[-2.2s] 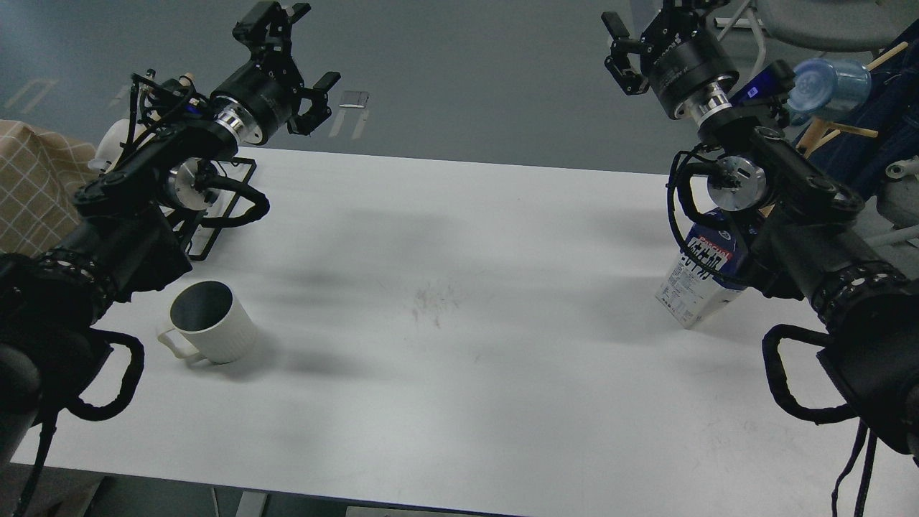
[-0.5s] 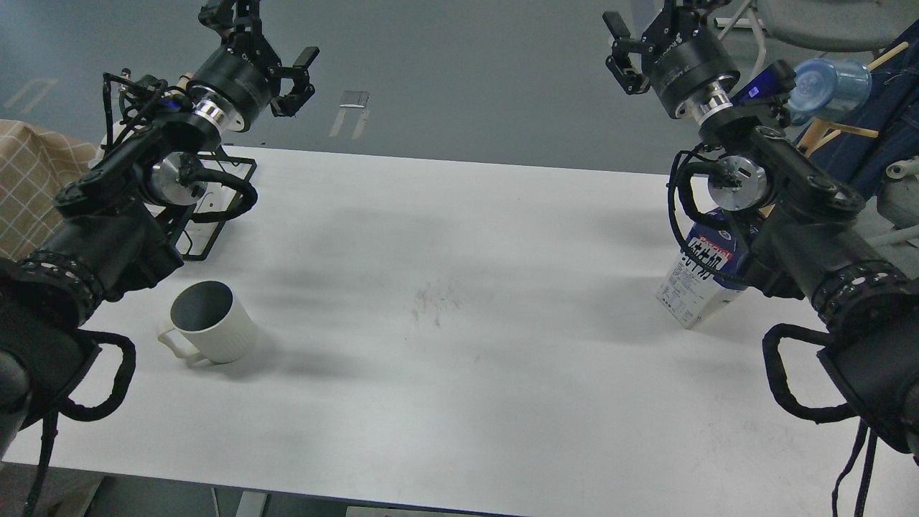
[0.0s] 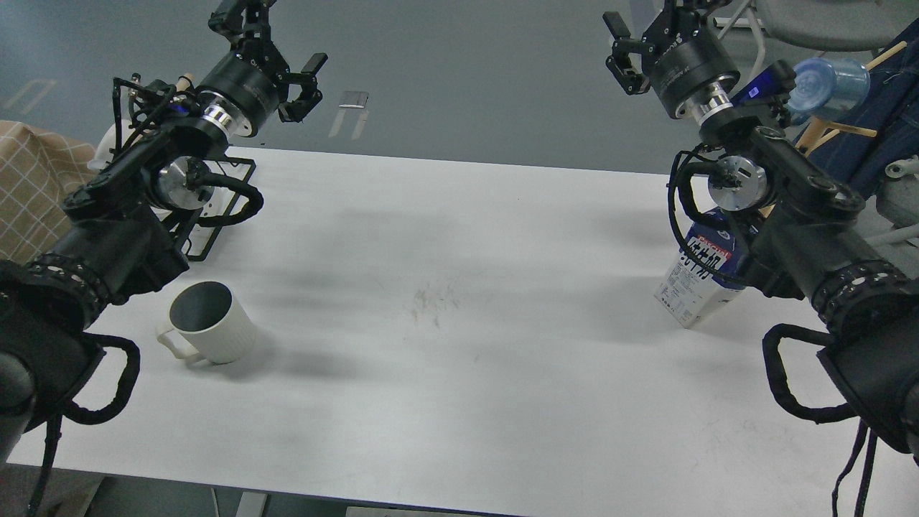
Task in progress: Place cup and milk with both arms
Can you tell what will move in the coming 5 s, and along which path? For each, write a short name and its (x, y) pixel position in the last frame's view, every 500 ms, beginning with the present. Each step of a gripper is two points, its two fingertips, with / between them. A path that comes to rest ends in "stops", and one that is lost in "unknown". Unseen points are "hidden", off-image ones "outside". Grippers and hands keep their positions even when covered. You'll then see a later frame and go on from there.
white mug with dark interior: (210, 323) (210, 323) (210, 323) (210, 323) (210, 323) (210, 323) (210, 323) (208, 324) (220, 314) (290, 287) (406, 269)
robot's left gripper: outside/(317, 54) outside/(326, 54) outside/(336, 50) outside/(335, 55) (273, 102)/(239, 117) (190, 292)/(142, 274) (185, 305)/(136, 291) (191, 305)/(170, 299) (184, 302)/(184, 302) (264, 260)/(264, 260) (406, 232)/(406, 232)
robot's right gripper: outside/(608, 12) outside/(609, 14) outside/(608, 13) outside/(608, 14) outside/(606, 11) outside/(604, 15) outside/(602, 15) outside/(602, 15) outside/(602, 15) outside outside

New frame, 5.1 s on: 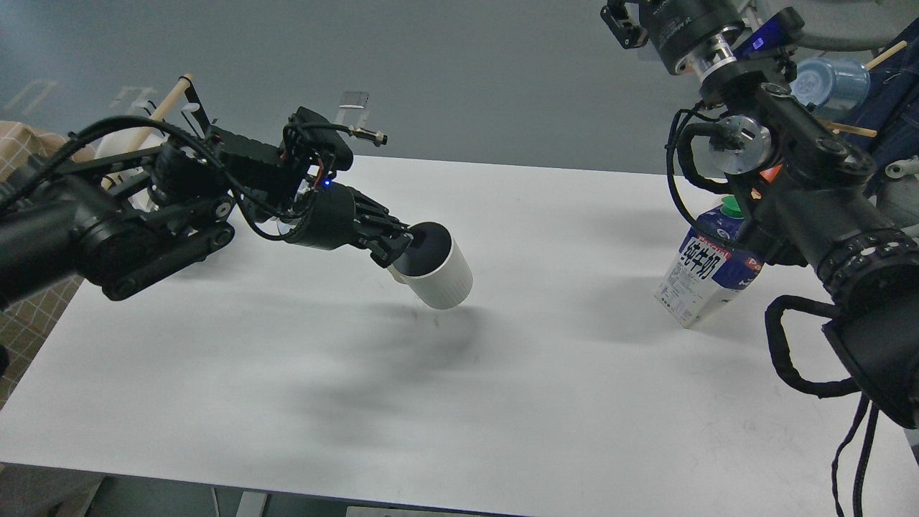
white mug with dark interior: (432, 266) (447, 284) (447, 295) stops
blue and white milk carton: (712, 264) (712, 264) (712, 264) (712, 264) (712, 264) (712, 264) (712, 264) (712, 264) (712, 264) (696, 247) (646, 222)
robot's left gripper: (416, 239)/(416, 239) (448, 256)/(448, 256) (440, 273)/(439, 271) (454, 287)/(427, 250) (492, 113)/(451, 100) outside outside outside stops
robot's right gripper: outside outside outside outside outside outside/(806, 14) (810, 213)/(868, 183) (747, 266)/(796, 242) (738, 254)/(757, 246) (722, 252)/(722, 252) (669, 206)/(669, 206)

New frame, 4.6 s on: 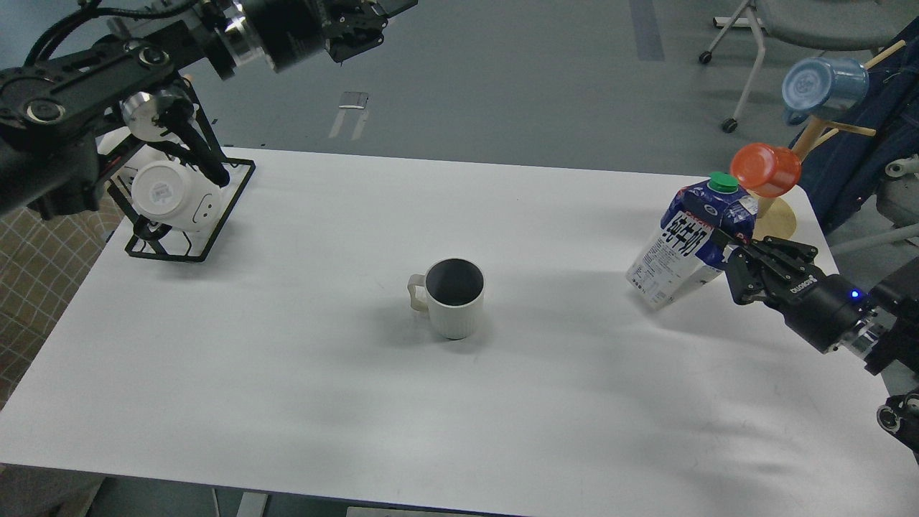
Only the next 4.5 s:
blue and white milk carton: (691, 241) (628, 214) (550, 227) (517, 244) (521, 261) (534, 264) (541, 266) stops
robot's left gripper: outside outside outside outside outside/(405, 1) outside outside outside outside unknown
robot's right gripper: (714, 238)/(714, 238) (638, 213)/(638, 213) (570, 223)/(570, 223) (530, 241)/(534, 237) (526, 259)/(549, 235) (536, 263)/(560, 238) (566, 290)/(590, 264) (671, 139)/(701, 123) outside unknown

